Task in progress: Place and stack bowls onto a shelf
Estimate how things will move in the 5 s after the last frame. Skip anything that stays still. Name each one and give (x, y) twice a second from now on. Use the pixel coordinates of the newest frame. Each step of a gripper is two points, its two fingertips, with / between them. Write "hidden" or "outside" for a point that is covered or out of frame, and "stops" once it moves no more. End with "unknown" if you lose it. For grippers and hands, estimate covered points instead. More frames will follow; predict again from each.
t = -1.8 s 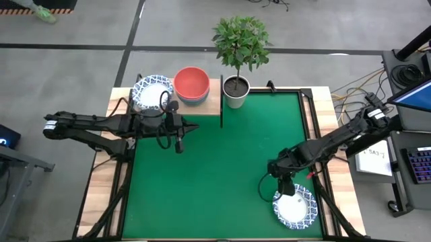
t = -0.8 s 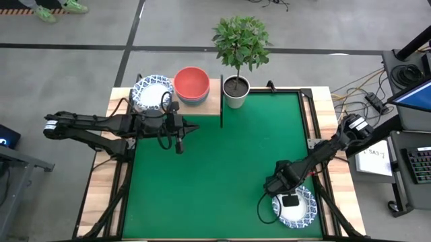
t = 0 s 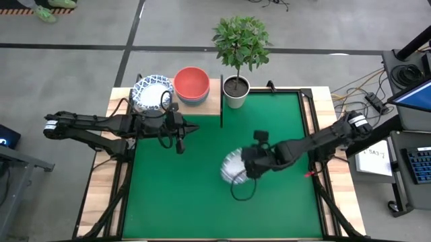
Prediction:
blue and white patterned bowl: (239, 166) (211, 145) (208, 143) (205, 141) (205, 138) (197, 127) (157, 89) (143, 81) (144, 87) (145, 89) (147, 91)
robot's left gripper: (199, 126)/(199, 126) (198, 137)/(199, 139) (195, 133)/(197, 140) (199, 137)/(201, 142) (200, 138)/(200, 138) (188, 126)/(188, 126) (138, 79)/(138, 79) (123, 85)/(123, 85) (131, 95)/(131, 95) (127, 93)/(129, 93) (125, 92)/(131, 93)
robot's right gripper: (247, 153)/(247, 153) (222, 131)/(222, 131) (218, 129)/(218, 129) (217, 128)/(218, 128) (216, 132)/(218, 126) (228, 124)/(232, 114) (237, 128)/(242, 118) (235, 130)/(240, 122) stops

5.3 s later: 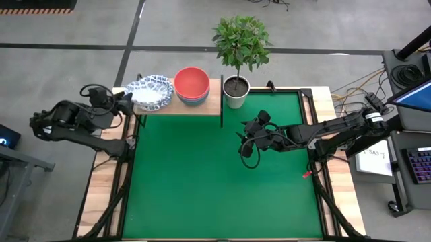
robot's left gripper: (126, 93)/(133, 93) (136, 97)/(143, 99) (141, 97)/(143, 97) (147, 97)/(148, 97) (152, 99)/(152, 99) (174, 125)/(174, 125) (175, 145)/(175, 145) stops
robot's right gripper: (235, 132)/(240, 123) (237, 133)/(241, 124) (236, 133)/(241, 125) (237, 134)/(242, 126) (237, 134)/(242, 126) (236, 146)/(238, 136) (250, 143)/(251, 133) (263, 143)/(263, 134) (273, 147)/(272, 137) (273, 148)/(272, 139) (271, 151)/(270, 141)

